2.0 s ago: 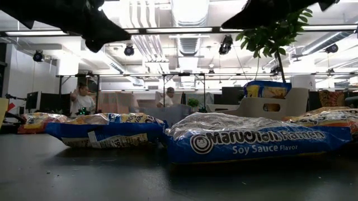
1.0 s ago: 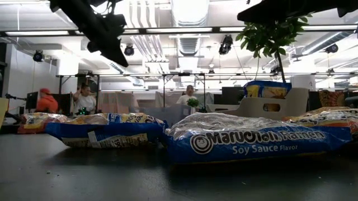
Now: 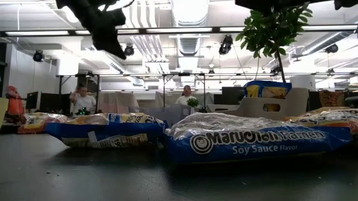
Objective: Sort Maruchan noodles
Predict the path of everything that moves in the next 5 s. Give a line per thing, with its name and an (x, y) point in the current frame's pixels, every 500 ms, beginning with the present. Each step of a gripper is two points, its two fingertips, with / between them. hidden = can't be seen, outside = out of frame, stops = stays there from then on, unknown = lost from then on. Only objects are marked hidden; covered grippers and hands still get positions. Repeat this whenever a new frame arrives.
red and orange ramen packet: hidden hidden hidden hidden hidden hidden (102, 111) (102, 102) stops
left gripper: (126, 58)/(125, 60) (119, 78)/(117, 80) (110, 95)/(108, 97) (103, 112)/(103, 111) (96, 124)/(99, 121) (97, 122)/(99, 120) (105, 96)/(107, 94) (110, 80)/(112, 78) (112, 78)/(115, 76) (112, 78)/(115, 75) (113, 81)/(116, 79)
right gripper: (235, 1)/(235, 4) (235, 0)/(235, 3) (234, 0)/(235, 2) (234, 0)/(235, 2) (234, 0)/(235, 2) (234, 0)/(235, 2) (230, 1)/(231, 1) (208, 5)/(209, 8) (177, 23)/(178, 27) (139, 50)/(141, 52) (119, 81)/(121, 84)

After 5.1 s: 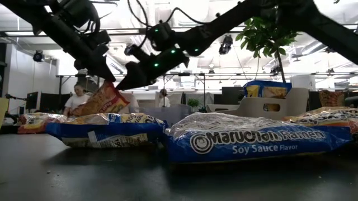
red and orange ramen packet: (101, 104) (100, 108) (99, 108) (99, 110) (100, 111) (101, 112) (102, 112) (102, 112) (102, 114) (102, 116) (105, 108)
left gripper: (114, 82)/(116, 80) (117, 81)/(119, 79) (122, 74)/(124, 71) (111, 76)/(113, 74) (106, 81)/(108, 79) (102, 86)/(106, 84) (101, 95)/(104, 92) (101, 108)/(103, 106) (103, 115)/(107, 112) (98, 118)/(103, 115) (100, 105)/(103, 102)
right gripper: (115, 87)/(117, 90) (107, 94)/(109, 97) (104, 92)/(107, 95) (106, 94)/(108, 97) (112, 90)/(114, 93) (118, 86)/(120, 88) (131, 74)/(133, 76) (154, 52)/(156, 55) (156, 50)/(158, 53) (157, 51)/(158, 54) (157, 52)/(159, 55)

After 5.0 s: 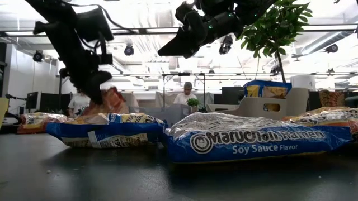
red and orange ramen packet: (105, 108) (120, 75) (120, 41) (56, 29) (6, 20) hidden hidden hidden hidden hidden hidden
left gripper: (100, 105)/(103, 102) (113, 73)/(116, 70) (113, 36)/(116, 32) outside outside outside outside outside outside outside outside
right gripper: (157, 52)/(159, 55) (158, 53)/(159, 56) (160, 56)/(162, 60) (166, 64)/(168, 67) (170, 70)/(173, 73) stops

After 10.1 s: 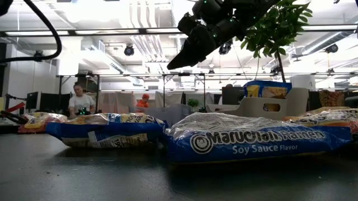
left gripper: outside outside (114, 78)/(118, 75) (119, 100)/(122, 98) (112, 116)/(115, 113) (95, 126)/(100, 123) (90, 126)/(95, 123) (84, 126)/(89, 124) (85, 127)/(90, 124) stops
right gripper: (167, 67)/(169, 70) (167, 67)/(169, 70) (170, 71)/(173, 73) (172, 75)/(175, 78) (168, 78)/(172, 83) (151, 89)/(161, 99) (142, 97)/(156, 109) (140, 101)/(154, 114) (132, 108)/(148, 123) (124, 113)/(143, 130) (121, 110)/(140, 128)

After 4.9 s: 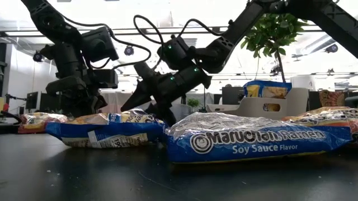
blue and yellow ramen packet: (126, 121) (126, 121) (126, 121) (126, 122) (126, 122) (126, 122) (129, 113) (141, 95) (179, 84) (226, 80) (243, 87)
left gripper: (87, 128)/(92, 125) (87, 128)/(92, 125) (87, 128)/(92, 125) (88, 127)/(93, 124) (89, 127)/(94, 124) (92, 125)/(97, 122) (103, 105)/(107, 102) (115, 70)/(117, 67) (118, 59)/(121, 56) (120, 64)/(122, 61) (121, 66)/(124, 63)
right gripper: (121, 110)/(140, 128) (121, 111)/(140, 128) (121, 111)/(140, 128) (122, 111)/(141, 128) (124, 112)/(140, 126) (125, 114)/(137, 123) (129, 104)/(136, 110) (141, 83)/(146, 88) (177, 71)/(182, 74) (221, 72)/(225, 70) (239, 83)/(243, 80)

